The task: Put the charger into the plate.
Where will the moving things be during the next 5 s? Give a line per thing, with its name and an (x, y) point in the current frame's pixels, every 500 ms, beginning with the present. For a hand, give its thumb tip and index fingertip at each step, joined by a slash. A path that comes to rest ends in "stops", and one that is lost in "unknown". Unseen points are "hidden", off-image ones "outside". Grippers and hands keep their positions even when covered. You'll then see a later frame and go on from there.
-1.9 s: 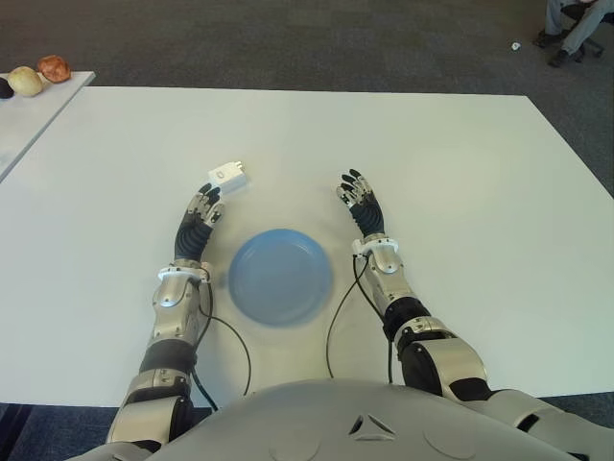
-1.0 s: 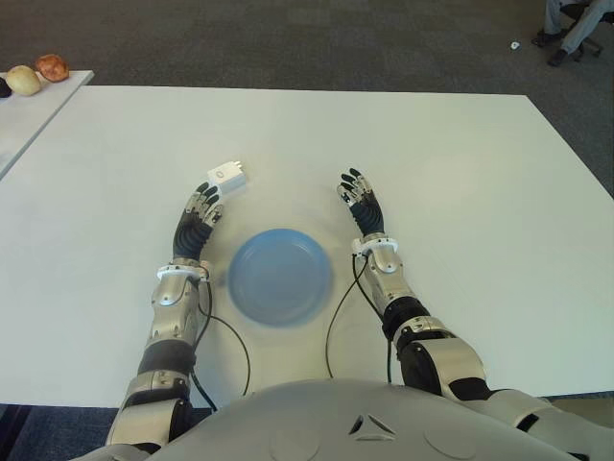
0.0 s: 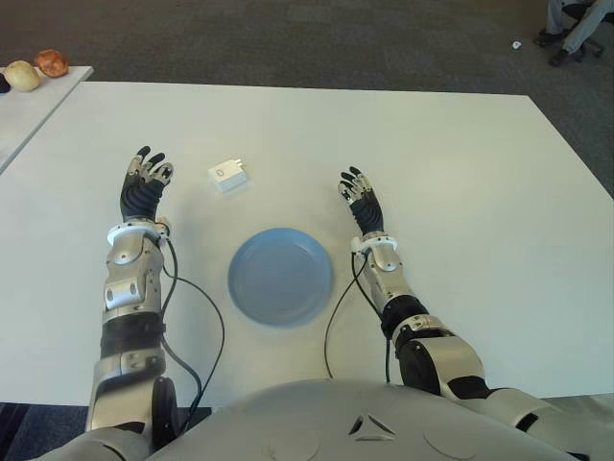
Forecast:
white charger: (228, 176) (228, 176) (228, 176) (228, 176) (228, 176) (228, 176) (228, 176) (225, 174) (223, 174) (223, 176) (210, 191)
left robot hand: (170, 166)/(148, 148) (197, 172)/(179, 147) (223, 178)/(210, 147) (246, 186)/(237, 148) (252, 196)/(246, 159) (252, 203)/(245, 166) (251, 206)/(245, 171) (252, 205)/(239, 169) (252, 204)/(235, 167) (245, 207)/(233, 170) (220, 230)/(224, 193)
right robot hand: (341, 186)/(342, 174) (341, 186)/(341, 174) (341, 185)/(341, 174) (341, 184)/(340, 174) (341, 185)/(339, 174) (341, 186)/(338, 176) (341, 186)/(338, 177) (340, 187)/(337, 178) (340, 188)/(336, 180) stops

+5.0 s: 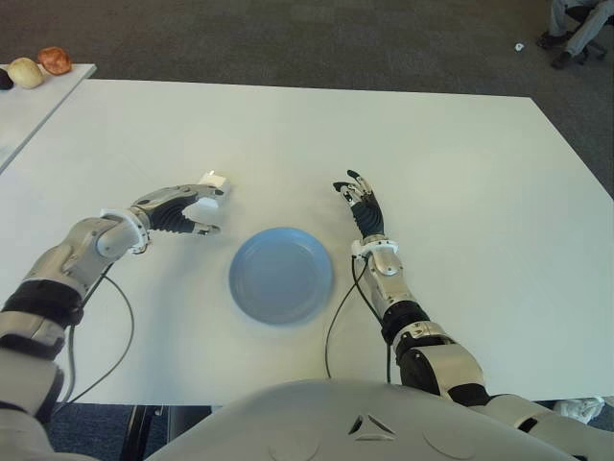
left robot hand: (220, 230)/(224, 193) (193, 230)/(205, 187) (189, 230)/(201, 186) (190, 230)/(203, 185) (215, 215)/(220, 175) (228, 212)/(228, 174) (234, 215)/(233, 177) (236, 220)/(236, 183) (238, 226)/(240, 188) (237, 227)/(239, 189) (235, 227)/(235, 187)

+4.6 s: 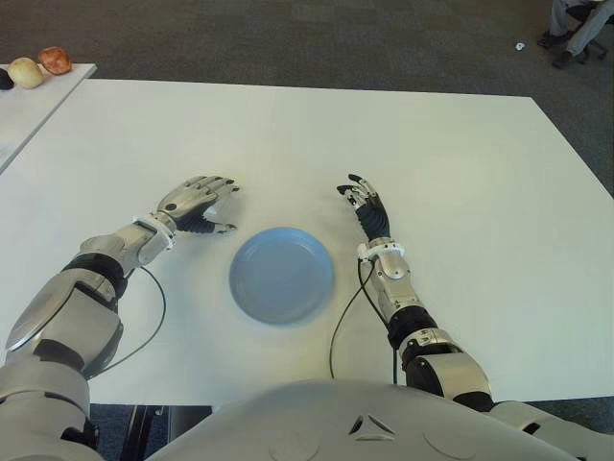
left robot hand: (237, 228)/(239, 189) (234, 227)/(234, 187) (231, 227)/(229, 184) (229, 225)/(224, 181) (226, 218)/(219, 174) (223, 210)/(214, 166) (221, 211)/(210, 169) (219, 215)/(206, 174) (220, 215)/(205, 176) (220, 215)/(207, 176) (222, 214)/(211, 178)

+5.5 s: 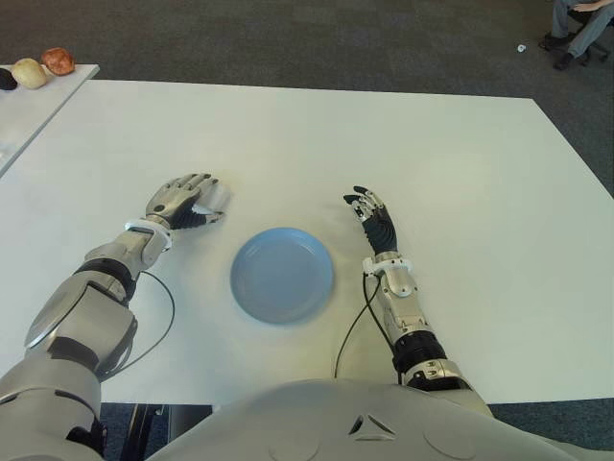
white charger: (209, 198) (212, 199) (212, 199) (207, 202) (202, 206) (201, 213) (201, 215) (197, 201) (194, 190) stops
left robot hand: (224, 213)/(218, 181) (225, 210)/(230, 185) (226, 210)/(231, 184) (230, 210)/(224, 195) (234, 212)/(220, 196) (242, 218)/(225, 197) (246, 224)/(231, 198) (242, 202)/(226, 174) (240, 186)/(223, 155) stops

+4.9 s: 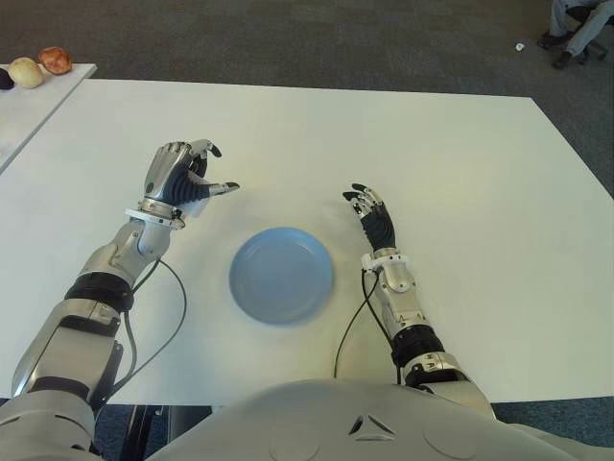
white charger: (193, 192) (205, 188) (231, 203) (246, 217) (255, 230) (258, 239) (260, 246) (261, 247) (262, 247) (264, 246) (273, 259)
left robot hand: (239, 185)/(221, 157) (253, 180)/(233, 146) (281, 199)/(263, 160) (298, 219)/(285, 177) (308, 238)/(300, 193) (309, 249)/(302, 204) (308, 252)/(300, 213) (306, 251)/(298, 215) (307, 250)/(298, 215) (310, 249)/(301, 214) (308, 267)/(319, 221)

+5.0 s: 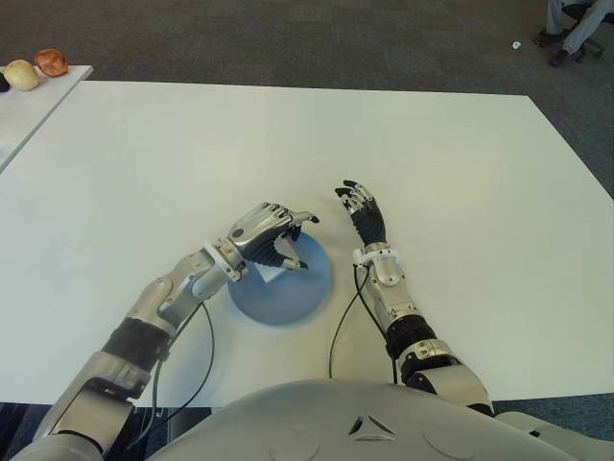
white charger: (273, 259) (284, 273) stops
left robot hand: (308, 267)/(319, 221) (312, 278)/(326, 213) (307, 278)/(324, 214) (302, 267)/(315, 205) (279, 210)/(270, 151) (241, 189)/(215, 145) (235, 203)/(206, 167) (228, 227)/(203, 200) (218, 223)/(196, 199) (213, 217)/(192, 195) (212, 210)/(190, 189)

